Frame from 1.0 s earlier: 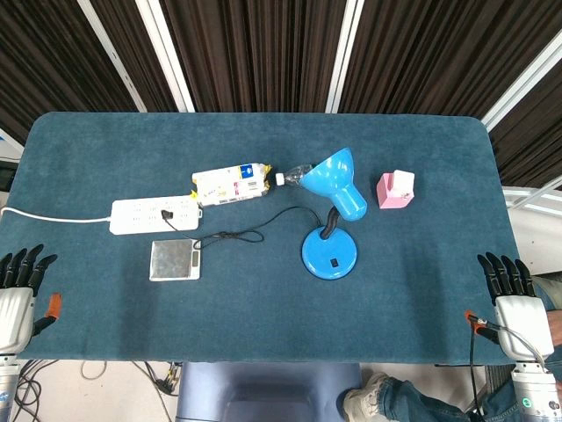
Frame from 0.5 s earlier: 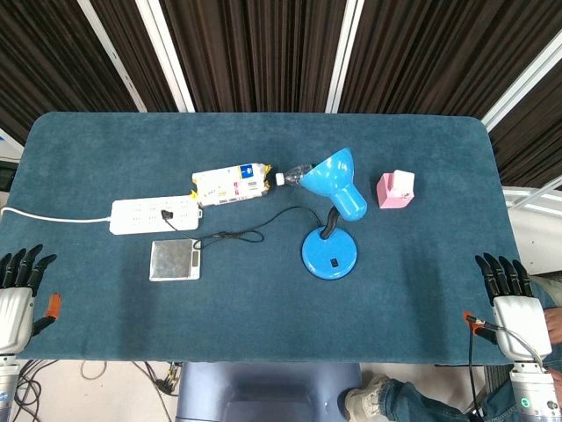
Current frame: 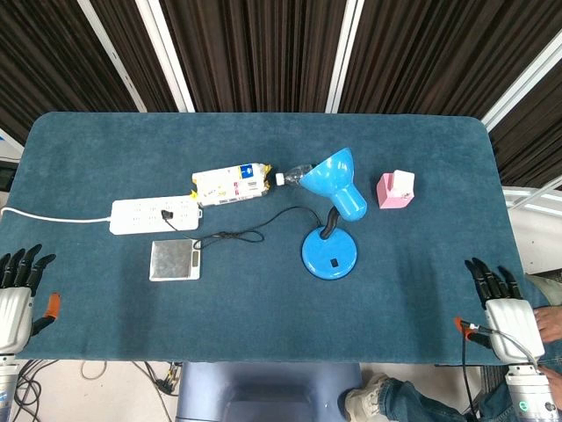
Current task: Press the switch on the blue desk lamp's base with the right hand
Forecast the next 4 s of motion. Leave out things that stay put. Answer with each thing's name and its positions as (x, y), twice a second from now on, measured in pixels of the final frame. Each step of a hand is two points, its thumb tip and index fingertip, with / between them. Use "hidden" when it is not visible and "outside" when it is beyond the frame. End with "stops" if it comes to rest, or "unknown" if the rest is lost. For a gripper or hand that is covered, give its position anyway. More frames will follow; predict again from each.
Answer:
right robot hand: (457, 318)/(465, 261) (417, 313)/(412, 258) (382, 301)/(368, 254) (361, 296)/(348, 256) (349, 300)/(333, 261) (346, 301)/(333, 261) (349, 304)/(333, 262) (358, 300)/(342, 256) (364, 291)/(352, 245)

